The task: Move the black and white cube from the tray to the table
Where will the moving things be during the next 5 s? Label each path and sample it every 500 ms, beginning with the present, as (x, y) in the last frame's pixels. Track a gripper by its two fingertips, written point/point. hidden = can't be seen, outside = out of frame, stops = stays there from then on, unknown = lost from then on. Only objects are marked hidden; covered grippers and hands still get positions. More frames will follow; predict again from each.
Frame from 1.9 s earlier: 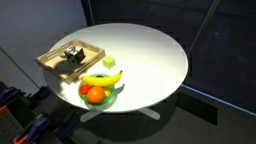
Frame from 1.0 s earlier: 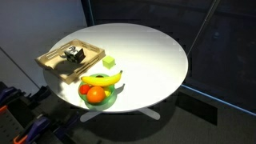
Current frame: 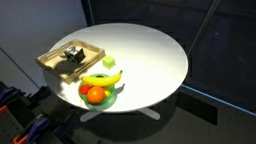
gripper: outside outside (45, 0)/outside (56, 7)/(40, 4) (65, 16)/(50, 13) (67, 20)/(53, 17) (67, 20)/(53, 17) (70, 31)/(56, 27) (75, 39)/(62, 36) (78, 43)/(65, 41) (79, 45)/(67, 43)

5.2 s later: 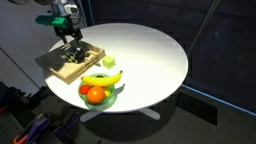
black and white cube: (75, 55) (75, 55) (75, 55) (75, 55) (75, 55) (75, 54) (73, 49) (77, 47) (83, 46) (91, 45) (98, 45)
gripper: (79, 45)/(67, 43) (80, 47)/(68, 45) (81, 50)/(69, 47) (81, 51)/(69, 49) (80, 52)/(72, 50) (77, 51)/(74, 50) (74, 45)/(72, 45) (77, 43)/(76, 42) (85, 42)/(84, 41) (92, 42)/(91, 40) (100, 42)/(99, 40)

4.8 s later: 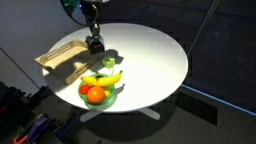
black and white cube: (95, 45) (102, 46) (108, 49) (114, 53) (119, 56) (120, 60) (121, 63) (121, 65) stops
gripper: (96, 42)/(96, 40) (104, 43)/(103, 42) (111, 47)/(110, 45) (118, 50)/(117, 49) (121, 53)/(121, 52) (122, 58)/(122, 56) (122, 61)/(122, 59) (121, 62)/(118, 55) (117, 56)/(112, 47) (112, 49)/(105, 41) (101, 43)/(92, 37)

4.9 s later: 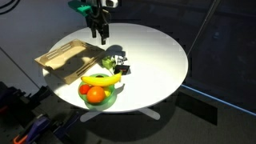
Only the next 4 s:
gripper: (104, 44)/(95, 38) (95, 39)/(85, 34) (85, 34)/(74, 29) (77, 28)/(66, 23) (72, 19)/(60, 15) (71, 10)/(58, 6) (65, 5)/(52, 1) (57, 3)/outside (56, 3)/outside

